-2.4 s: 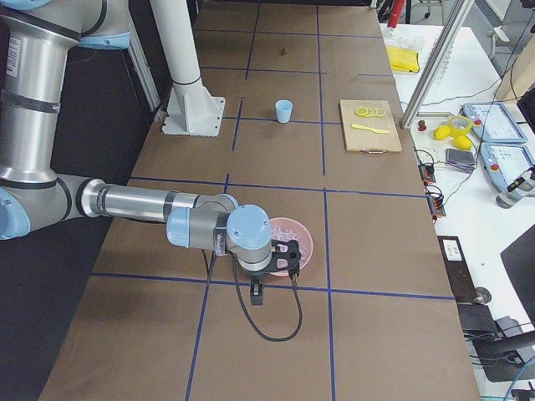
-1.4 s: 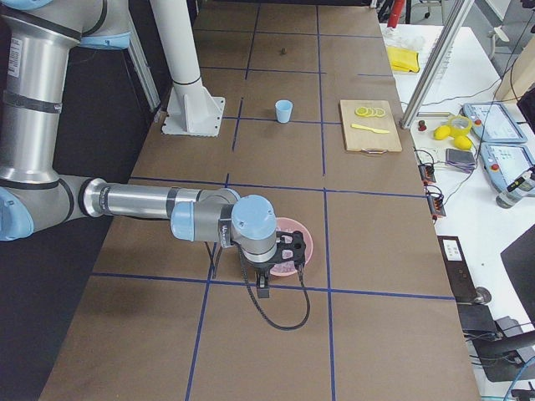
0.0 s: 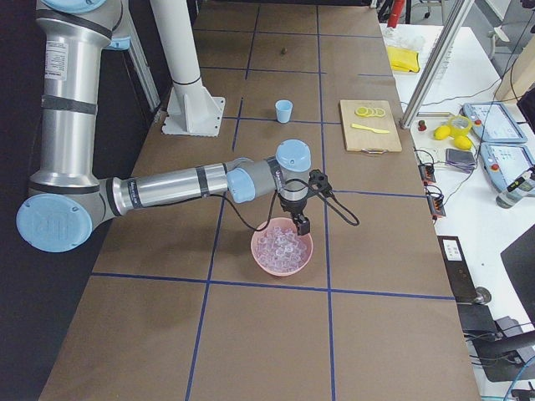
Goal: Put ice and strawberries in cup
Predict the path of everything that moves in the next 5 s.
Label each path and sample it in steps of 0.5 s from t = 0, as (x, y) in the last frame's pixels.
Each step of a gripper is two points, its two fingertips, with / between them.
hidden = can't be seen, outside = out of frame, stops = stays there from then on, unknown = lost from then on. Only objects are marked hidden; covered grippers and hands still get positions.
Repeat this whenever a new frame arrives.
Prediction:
robot's right gripper: (287, 211)/(300, 233) (288, 211)/(304, 230) (285, 216)/(306, 230) (276, 229)/(301, 238) (272, 232)/(297, 239) (271, 233)/(295, 239) (272, 235)/(293, 241) (273, 237)/(291, 242) (279, 240)/(285, 241) (280, 238)/(286, 240) (281, 235)/(287, 237)

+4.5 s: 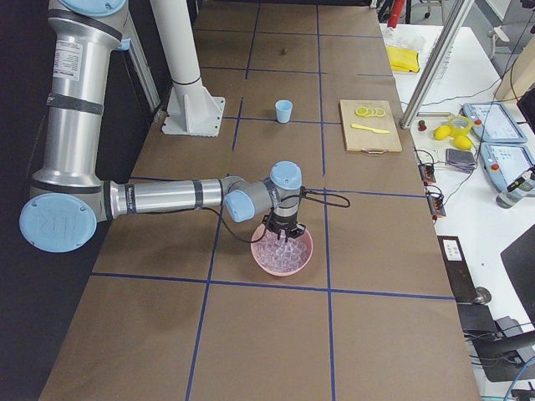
clear ice cube: (283, 239) (285, 234) (287, 230) (290, 220) (296, 192) (302, 164) (306, 136) (298, 110) (294, 105) (290, 100) (285, 95)
robot's right gripper: (280, 238)/(286, 240) (281, 235)/(287, 237) (284, 227)/(288, 232) (285, 215)/(286, 221) (293, 197)/(293, 203) (306, 164)/(306, 170) (301, 133)/(301, 137) (293, 108)/(293, 112) (289, 93)/(289, 96) (283, 93)/(283, 96) (281, 95)/(281, 98)

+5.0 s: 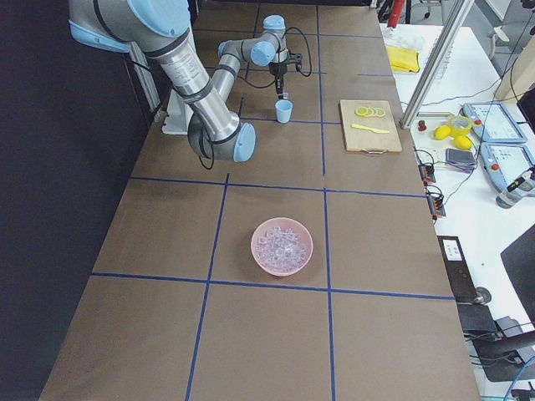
robot's right gripper: (281, 95)/(281, 99) (281, 90)/(281, 101) (284, 89)/(284, 102) (285, 108)/(289, 122) (291, 140)/(298, 157) (283, 184)/(293, 205) (277, 211)/(286, 233) (280, 232)/(290, 255) (283, 237)/(293, 259) (287, 235)/(296, 255) (287, 240)/(294, 256)

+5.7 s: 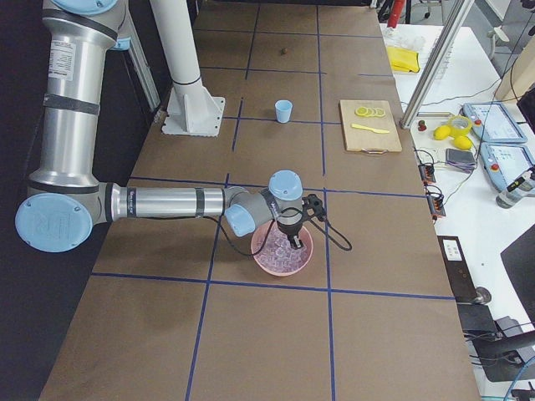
clear ice cube: (296, 246) (299, 211) (301, 176) (304, 141) (298, 124) (292, 109) (285, 94) hidden hidden hidden hidden
robot's right gripper: (291, 240)/(294, 245) (296, 215)/(298, 221) (302, 183)/(304, 188) (301, 138)/(302, 142) (291, 105)/(291, 109) (288, 89)/(288, 93) (285, 90)/(285, 93) (285, 89)/(285, 96) (285, 83)/(285, 96) (287, 87)/(287, 101) (288, 113)/(292, 129)

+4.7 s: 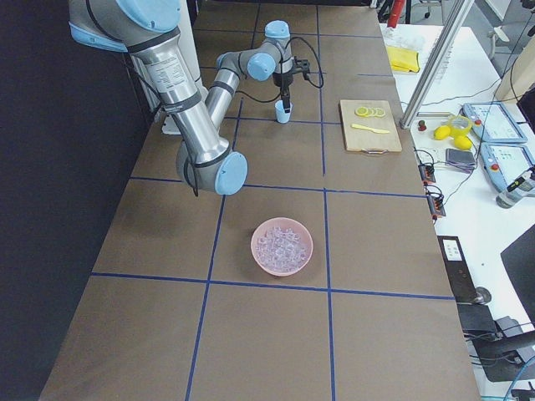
robot's right gripper: (286, 97)/(288, 112) (291, 131)/(297, 147) (289, 167)/(299, 186) (279, 196)/(292, 217) (282, 215)/(295, 237) (281, 226)/(293, 248) (280, 233)/(291, 254) (278, 239)/(290, 259) (278, 239)/(289, 258) (278, 240)/(287, 258) (282, 244)/(286, 251)

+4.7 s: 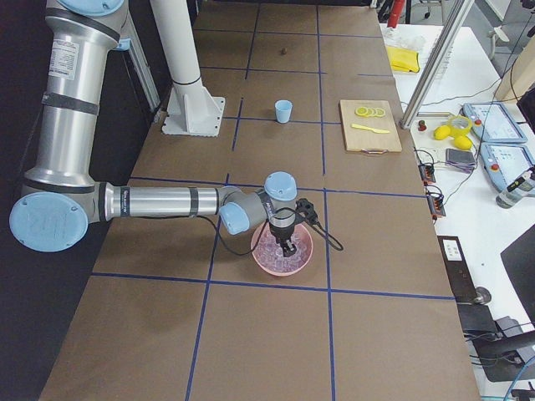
clear ice cube: (286, 253) (288, 241) (290, 222) (293, 189) (294, 156) (290, 122) (287, 107) (285, 100) (283, 97) hidden hidden
robot's right gripper: (279, 241)/(287, 256) (283, 241)/(287, 247) (287, 218)/(290, 225) (297, 187)/(298, 194) (300, 147)/(300, 153) (292, 114)/(292, 118) (286, 98)/(286, 101) (284, 96)/(283, 100) (284, 91)/(283, 101) (286, 88)/(284, 101) (296, 91)/(294, 104)

